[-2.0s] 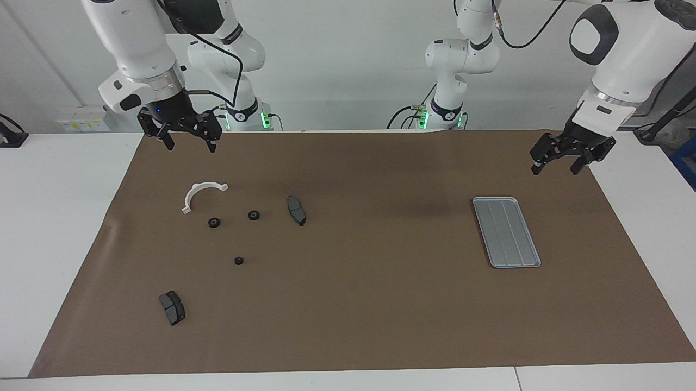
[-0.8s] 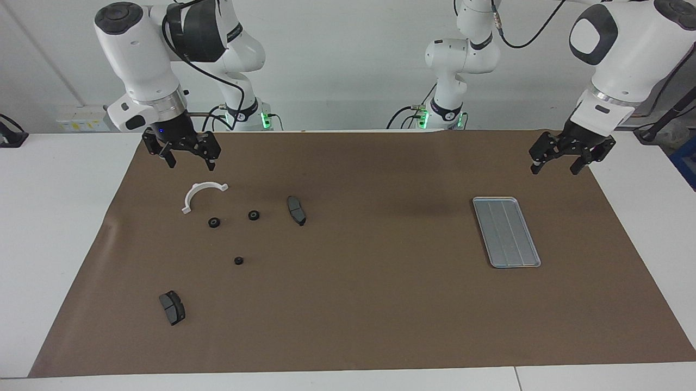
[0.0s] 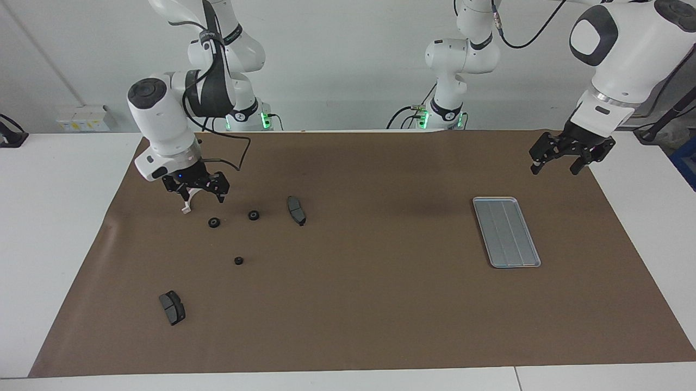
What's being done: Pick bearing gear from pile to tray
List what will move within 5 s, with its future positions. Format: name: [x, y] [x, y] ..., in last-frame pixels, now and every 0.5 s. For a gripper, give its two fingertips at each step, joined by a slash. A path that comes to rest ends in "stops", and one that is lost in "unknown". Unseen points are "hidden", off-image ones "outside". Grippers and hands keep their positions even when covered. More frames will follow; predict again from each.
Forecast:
black bearing gear: [214, 223] [214, 223] [214, 223] [215, 223] [217, 224] [269, 221] [331, 219] [355, 223] [375, 225] stops
robot's left gripper: [539, 170]/[575, 169] [539, 169]/[575, 168] [538, 169]/[575, 168] [536, 169]/[572, 169] [535, 169]/[572, 169] [535, 170]/[571, 170] [537, 171]/[573, 171] [537, 171]/[572, 170] [535, 170]/[570, 169] [533, 169]/[568, 168] [511, 173]/[545, 172]
robot's right gripper: [190, 207]/[222, 208] [195, 224]/[225, 224] [200, 224]/[227, 223] [208, 225]/[219, 225] [223, 227]/[234, 226] [278, 220]/[289, 220] [328, 222]/[339, 223] [362, 231]/[373, 232] [369, 227]/[380, 228] [362, 227]/[383, 229] [325, 232]/[354, 236]

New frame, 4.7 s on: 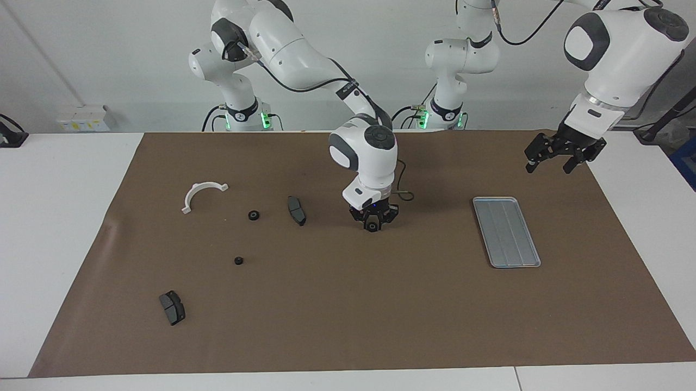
black bearing gear: [372, 227] [372, 227] [372, 227] [372, 227] [372, 227] [372, 227] [372, 227] [387, 228] [435, 229] [483, 228] [505, 229]
black bearing gear: [253, 215] [253, 215] [253, 215] [253, 215] [253, 215] [253, 215] [254, 216] [262, 217] [282, 217] [315, 220] [364, 228]
robot's left gripper: [532, 169]/[566, 168] [476, 181]/[509, 179] [411, 201]/[442, 195] [363, 221]/[391, 216] [360, 232]/[388, 227] [361, 232]/[388, 228] [369, 232]/[380, 231] [372, 229]/[383, 227] [465, 232]/[477, 230] [522, 232]/[533, 231] [504, 231]/[523, 230]
robot's right gripper: [355, 228]/[382, 231] [289, 226]/[318, 230] [255, 219]/[284, 222] [239, 218]/[266, 219] [244, 215]/[267, 215] [245, 218]/[264, 218] [249, 218]/[260, 219] [254, 220]/[265, 220] [285, 221]/[296, 221] [344, 221]/[355, 221] [364, 232]/[375, 233]

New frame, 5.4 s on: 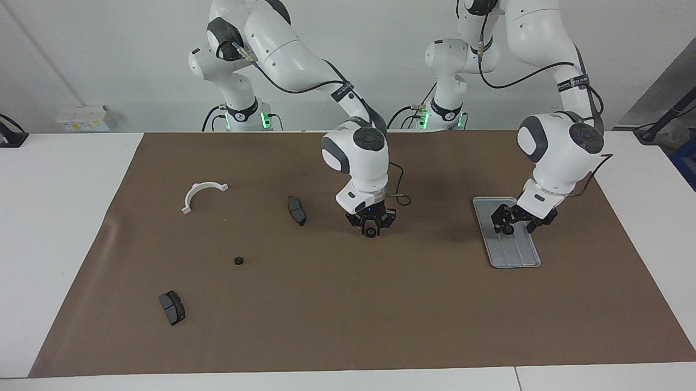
black bearing gear: [371, 232] [370, 233] [370, 234] [370, 234] [370, 234] [370, 234] [371, 233] [383, 232] [492, 229] stops
small black bearing gear: [238, 261] [238, 261] [238, 261] [238, 261] [238, 261] [238, 261] [240, 261] [246, 260] [305, 250] [354, 241] [360, 239]
robot's left gripper: [500, 230]/[530, 229] [455, 233]/[486, 230] [392, 232]/[423, 229] [362, 235]/[392, 233] [361, 236]/[387, 235] [361, 234]/[380, 234] [366, 234]/[377, 234] [398, 242]/[409, 240] [493, 233]/[505, 232] [495, 224]/[505, 224] [488, 222]/[518, 224]
robot's right gripper: [365, 234]/[378, 235] [350, 234]/[380, 237] [283, 241]/[314, 244] [225, 258]/[256, 258] [228, 268]/[252, 268] [231, 265]/[251, 265] [236, 263]/[244, 263] [239, 264]/[247, 265] [293, 255]/[301, 255] [350, 243]/[358, 243] [355, 241]/[368, 241]

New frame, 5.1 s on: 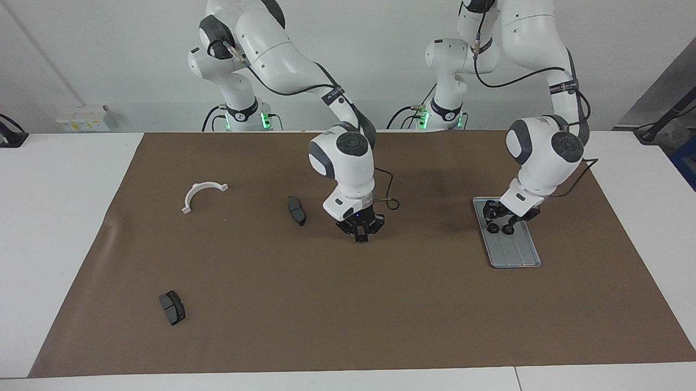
small black bearing gear: [361, 239] [361, 241] [361, 241] [361, 241] [361, 241] [361, 241] [366, 242] [410, 245] [487, 224] [501, 210] [506, 205]
robot's left gripper: [485, 225]/[515, 225] [418, 226]/[448, 223] [363, 234]/[394, 232] [357, 239]/[383, 238] [352, 243]/[376, 242] [356, 244]/[367, 244] [359, 244]/[367, 244] [415, 248]/[424, 247] [490, 224]/[498, 223] [498, 210]/[506, 211] [499, 207]/[518, 208]
robot's right gripper: [352, 242]/[370, 242] [300, 251]/[332, 255] [239, 231]/[273, 238] [176, 191]/[214, 197] [164, 155]/[204, 160] [165, 149]/[204, 152] [167, 149]/[206, 152] stops

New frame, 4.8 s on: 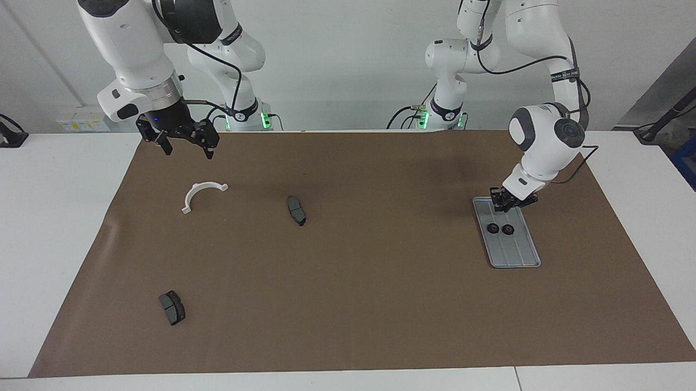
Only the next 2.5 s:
robot's left gripper: [501, 207]/[511, 208] [506, 204]/[536, 207] [525, 160]/[561, 163] [537, 133]/[576, 135] [533, 145]/[570, 146] [536, 143]/[573, 142]

